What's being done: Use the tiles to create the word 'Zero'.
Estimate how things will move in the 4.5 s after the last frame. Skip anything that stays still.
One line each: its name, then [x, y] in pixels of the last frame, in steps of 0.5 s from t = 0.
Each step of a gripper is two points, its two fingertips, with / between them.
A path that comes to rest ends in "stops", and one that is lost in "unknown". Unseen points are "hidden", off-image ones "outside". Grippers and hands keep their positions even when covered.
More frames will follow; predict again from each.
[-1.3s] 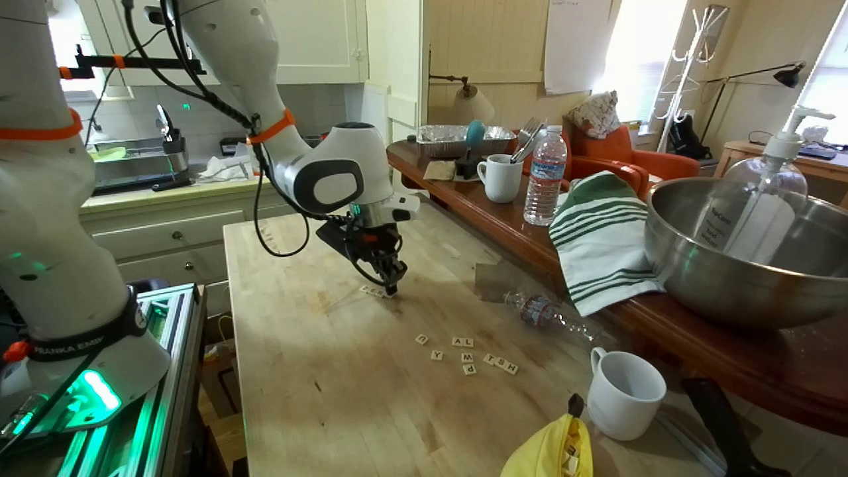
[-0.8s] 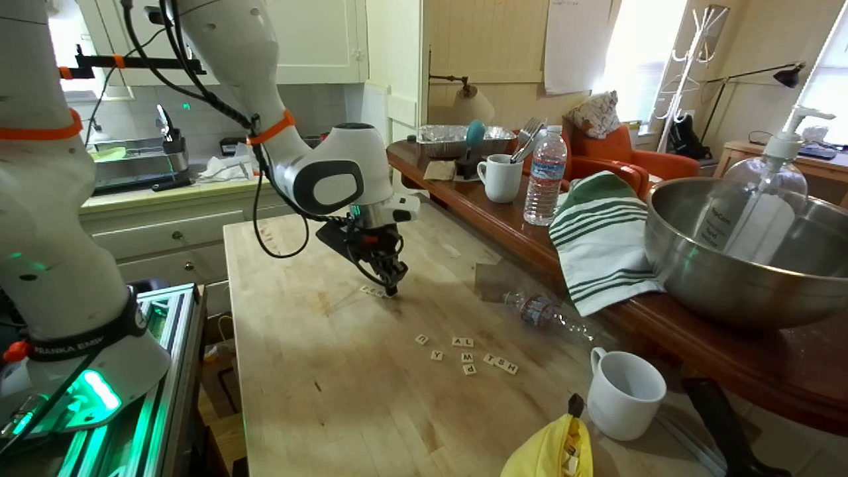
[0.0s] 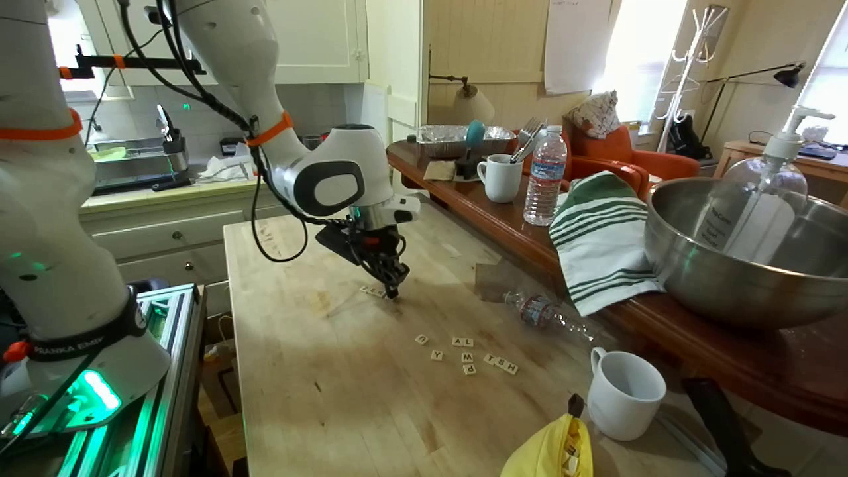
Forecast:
gripper: [394, 295]/[393, 295] [391, 296]/[390, 296] [391, 294]/[390, 294] [391, 292]/[390, 292] [391, 292]/[390, 292] [391, 289]/[390, 289] [393, 282]/[393, 282] [401, 273]/[385, 266] [400, 273]/[367, 260] [391, 271]/[355, 260]

